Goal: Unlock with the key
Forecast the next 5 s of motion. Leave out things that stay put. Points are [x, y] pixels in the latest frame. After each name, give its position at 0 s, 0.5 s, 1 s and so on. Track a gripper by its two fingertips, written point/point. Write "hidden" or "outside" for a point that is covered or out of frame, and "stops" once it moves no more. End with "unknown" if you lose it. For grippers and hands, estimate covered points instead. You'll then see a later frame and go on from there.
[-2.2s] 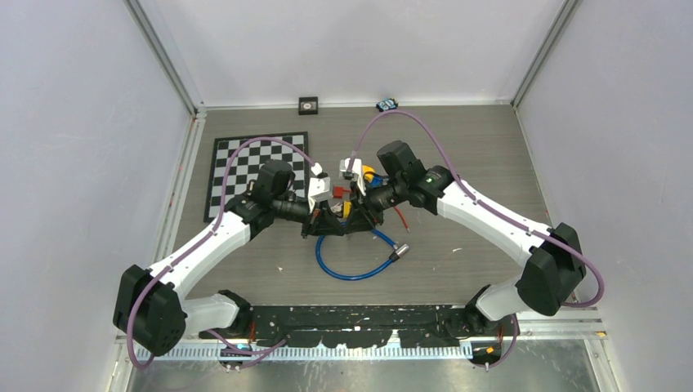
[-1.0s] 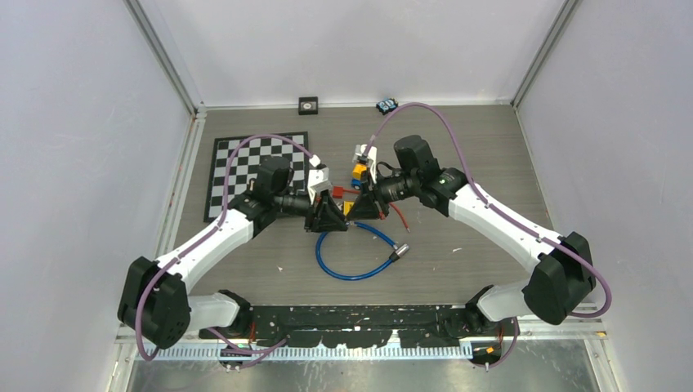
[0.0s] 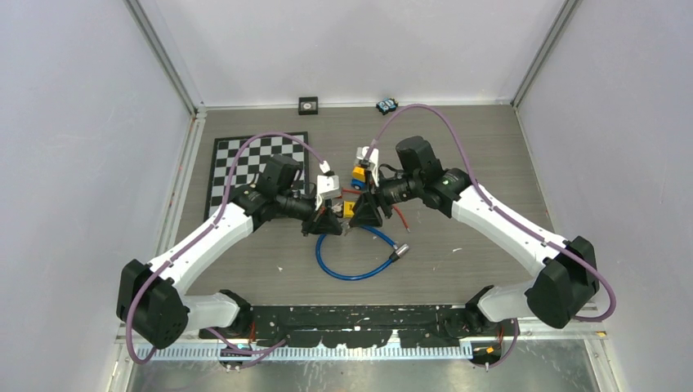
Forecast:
blue cable lock: [361, 251] [361, 251] [361, 251] [361, 251] [361, 251] [361, 251] [361, 251] [361, 251] [359, 245] [354, 236] [343, 235]
small silver keys: [346, 226] [344, 229] [343, 230] [342, 231] [342, 231] [388, 209] [427, 192] [437, 193] [442, 194] [429, 205] [403, 226]
robot's left gripper: [342, 230]/[342, 231] [342, 231]/[342, 232] [341, 232]/[341, 233] [341, 232]/[341, 233] [341, 232]/[341, 234] [339, 215]/[343, 242] [374, 234]/[375, 258] [391, 250]/[396, 273] [394, 254]/[397, 261] [372, 249]/[372, 253] [348, 251]/[347, 256]
robot's right gripper: [350, 224]/[352, 211] [344, 229]/[345, 220] [344, 228]/[345, 221] [343, 228]/[343, 224] [343, 226]/[343, 226] [383, 204]/[383, 204] [432, 183]/[432, 183] [446, 184]/[446, 184] [446, 184]/[446, 184] [439, 190]/[439, 190] [402, 222]/[402, 222]

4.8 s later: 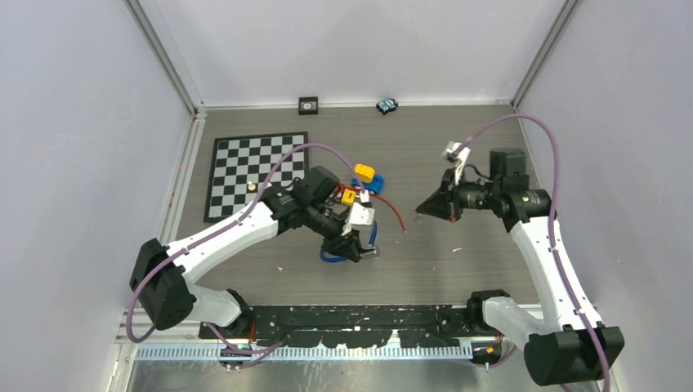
blue cable lock: [350, 233] [337, 237] stops
small silver keys: [417, 215] [388, 237] [375, 244] [361, 252] [353, 257] [352, 259] [354, 262] [356, 264] stops
robot's left gripper: [360, 253]/[359, 257] [342, 253]/[340, 257] stops
robot's right gripper: [418, 208]/[418, 208] [391, 230]/[391, 230] [372, 236]/[372, 236] [364, 238]/[364, 238] [362, 242]/[362, 242] stops

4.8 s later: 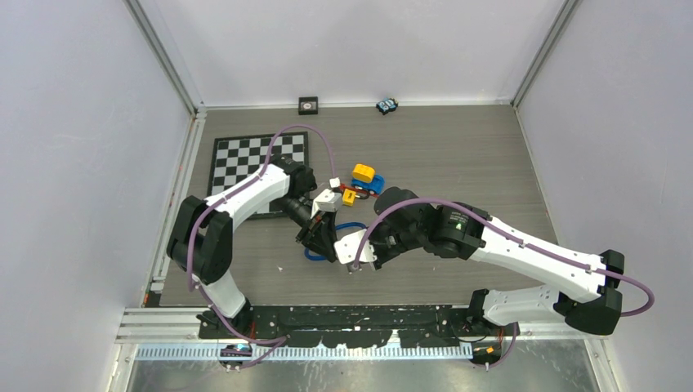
blue cable lock: [336, 241] [336, 241] [336, 241] [335, 242] [335, 243] [335, 243] [334, 243] [333, 243] [330, 239] [324, 233] [333, 224]
small silver keys: [352, 267] [352, 267] [352, 267] [351, 268] [350, 269] [350, 271] [350, 276] [346, 277] [347, 268] [355, 250] [360, 241]

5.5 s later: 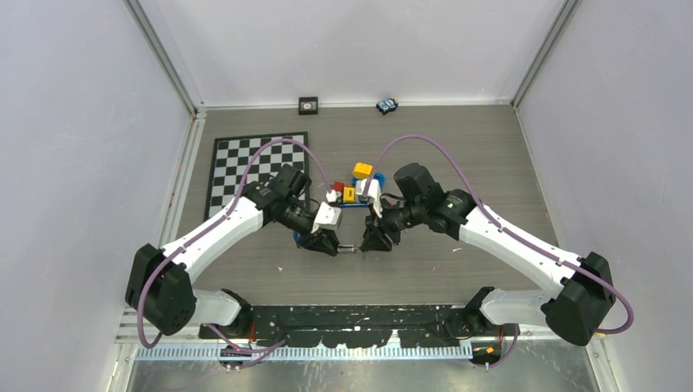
blue cable lock: [339, 226] [346, 234] [348, 237] [349, 238] [348, 239] [353, 239] [368, 237] [378, 234] stops
small silver keys: [361, 250] [351, 272] [350, 283] [348, 286] [343, 288] [333, 294] [316, 287] [304, 279] [295, 278] [285, 276] [285, 276]
robot's left gripper: [338, 248]/[337, 253] [329, 266]/[327, 271] [327, 274]/[324, 279] [327, 276]/[324, 281] [326, 276]/[323, 281] [311, 282]/[308, 287] [303, 265]/[299, 269] [302, 250]/[297, 254] [307, 237]/[294, 252] [303, 228]/[285, 252] [296, 197]/[297, 230]
robot's right gripper: [363, 247]/[364, 237] [386, 238]/[392, 217] [395, 209]/[404, 193] [397, 209]/[403, 196] [400, 210]/[401, 207] [413, 203]/[414, 201] [461, 219]/[463, 217] [463, 230]/[465, 228] [467, 232]/[471, 228] [464, 247]/[472, 239] [446, 216]/[468, 203]

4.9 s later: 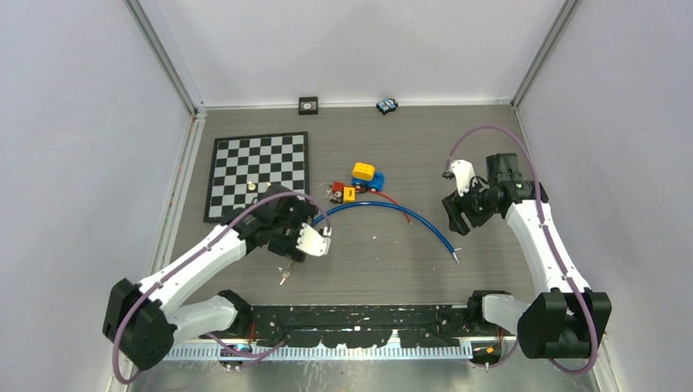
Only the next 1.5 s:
robot's left gripper: [300, 209]/[291, 241] [277, 186]/[298, 213] [220, 163]/[258, 171] [207, 193]/[245, 192]
robot's right gripper: [452, 228]/[468, 214] [442, 197]/[468, 189] [446, 193]/[474, 189] [450, 194]/[480, 190]

